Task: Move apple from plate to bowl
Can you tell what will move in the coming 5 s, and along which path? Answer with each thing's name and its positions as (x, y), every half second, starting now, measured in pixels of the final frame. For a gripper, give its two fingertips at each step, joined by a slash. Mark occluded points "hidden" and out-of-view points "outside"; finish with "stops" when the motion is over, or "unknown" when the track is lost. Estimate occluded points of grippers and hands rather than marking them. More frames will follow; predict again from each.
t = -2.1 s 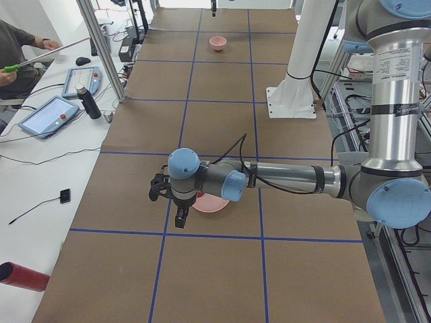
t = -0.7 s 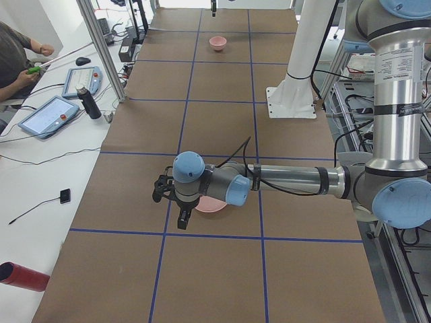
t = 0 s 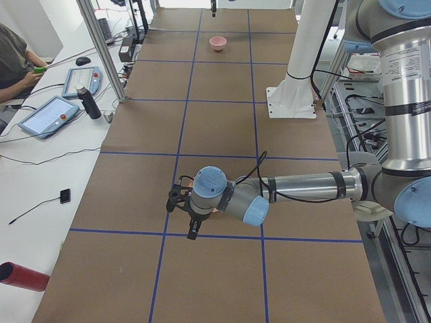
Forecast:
small pink bowl: (218, 43) (218, 43) (218, 43) (218, 43) (218, 43) (216, 43) (213, 43) (210, 49) (205, 66) (201, 84) (198, 95)
robot's right gripper: (214, 19)/(213, 13) (214, 20)/(213, 14) (215, 30)/(212, 25) (217, 38)/(215, 33) (219, 43)/(217, 37) (218, 43)/(218, 41) (217, 41)/(217, 40) (210, 45)/(210, 45) (203, 68)/(203, 67) (200, 89)/(201, 88) (204, 91)/(204, 90)

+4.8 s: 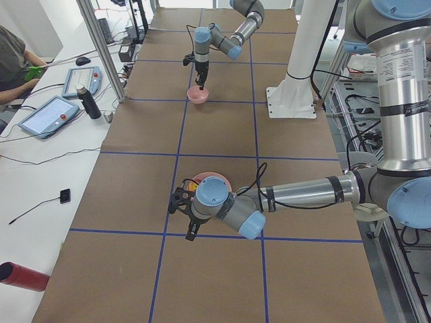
red-yellow apple: (196, 189) (196, 189) (196, 189) (196, 189) (196, 189) (196, 190) (196, 175) (196, 156) (195, 136) (199, 114) (198, 97)
robot's left gripper: (190, 234)/(198, 212) (189, 234)/(198, 212) (185, 222)/(192, 201) (185, 193)/(189, 174) (191, 194)/(196, 176) (194, 198)/(199, 181) (196, 198)/(201, 181) (199, 191)/(203, 177) (197, 155)/(198, 140) (204, 108)/(202, 96) (200, 89)/(199, 79)
robot's right gripper: (202, 91)/(203, 91) (205, 90)/(206, 89) (203, 85)/(207, 80) (206, 57)/(210, 52) (214, 49)/(215, 43) (215, 45)/(215, 39) (214, 44)/(215, 38) (214, 44)/(215, 38) (213, 42)/(214, 36) (212, 33)/(213, 28) (214, 23)/(213, 17)

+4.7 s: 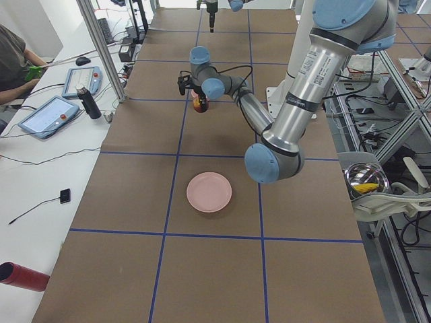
red-yellow apple: (201, 105) (197, 93) (195, 86) (197, 88) (199, 90) stops
robot's left gripper: (204, 97)/(203, 86) (198, 89)/(197, 79) (199, 91)/(197, 82) (202, 93)/(200, 84) (203, 95)/(200, 86) (204, 95)/(201, 83) (208, 100)/(207, 88) (201, 136)/(206, 121) (185, 177)/(194, 160) (182, 193)/(190, 173) (185, 197)/(192, 176)
robot's right gripper: (213, 28)/(213, 23) (214, 22)/(213, 17) (214, 22)/(213, 17) (214, 22)/(213, 17) (214, 23)/(213, 17) (214, 23)/(213, 18) (212, 19)/(212, 14) (208, 12)/(209, 8) stops

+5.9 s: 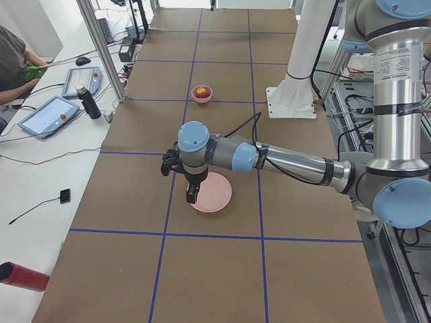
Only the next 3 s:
robot's left gripper: (197, 201)/(203, 180) (204, 209)/(209, 187) (205, 213)/(209, 191) stops

